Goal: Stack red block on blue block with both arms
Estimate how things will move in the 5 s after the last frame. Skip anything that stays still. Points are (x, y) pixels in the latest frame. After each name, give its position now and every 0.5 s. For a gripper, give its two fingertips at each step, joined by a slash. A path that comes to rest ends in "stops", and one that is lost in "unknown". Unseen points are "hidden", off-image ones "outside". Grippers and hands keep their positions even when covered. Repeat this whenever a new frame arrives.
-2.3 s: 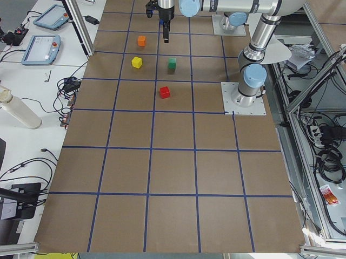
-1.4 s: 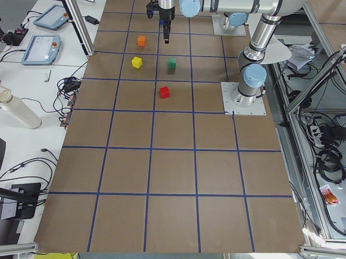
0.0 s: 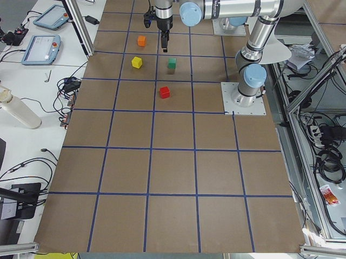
red block: (164, 92) (164, 92) (164, 92) (164, 93) (164, 93) (160, 90) (156, 80) (153, 64) (150, 49) (154, 47) (156, 48)
robot's left gripper: (166, 52)/(167, 41) (164, 75)/(166, 64) (168, 90)/(169, 80) (167, 96)/(167, 85) (168, 98)/(167, 88) (165, 96)/(165, 90) (153, 83)/(153, 77) (146, 63)/(146, 57) (150, 51)/(151, 46) (157, 50)/(158, 45) (158, 51)/(160, 45)

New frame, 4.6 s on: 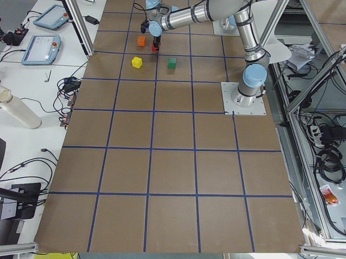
red block: (155, 47) (156, 49) (157, 50) (157, 50) (157, 50) (157, 50) (157, 50) (157, 50) (157, 39) (157, 27) (157, 21)
robot's left gripper: (158, 51)/(159, 46) (159, 50)/(160, 43) (154, 45)/(155, 36) (152, 48)/(153, 38) (161, 47)/(162, 37) (166, 48)/(167, 38) stops
robot's right gripper: outside outside outside (163, 16)/(163, 9) (160, 31)/(160, 23) (158, 41)/(159, 33) (157, 50)/(159, 42) (157, 52)/(160, 44) (158, 51)/(159, 47) (156, 39)/(158, 34) (159, 13)/(160, 8)

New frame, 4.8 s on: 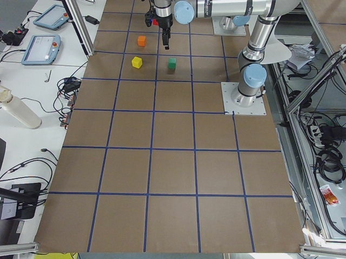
robot's right gripper: (157, 23)/(159, 18) (160, 8)/(160, 3) (164, 8)/(162, 4) (165, 10)/(163, 6) (165, 11)/(163, 8) (165, 13)/(163, 10) (165, 13)/(163, 9) (165, 13)/(163, 10) (165, 13)/(162, 7) (160, 4)/outside outside

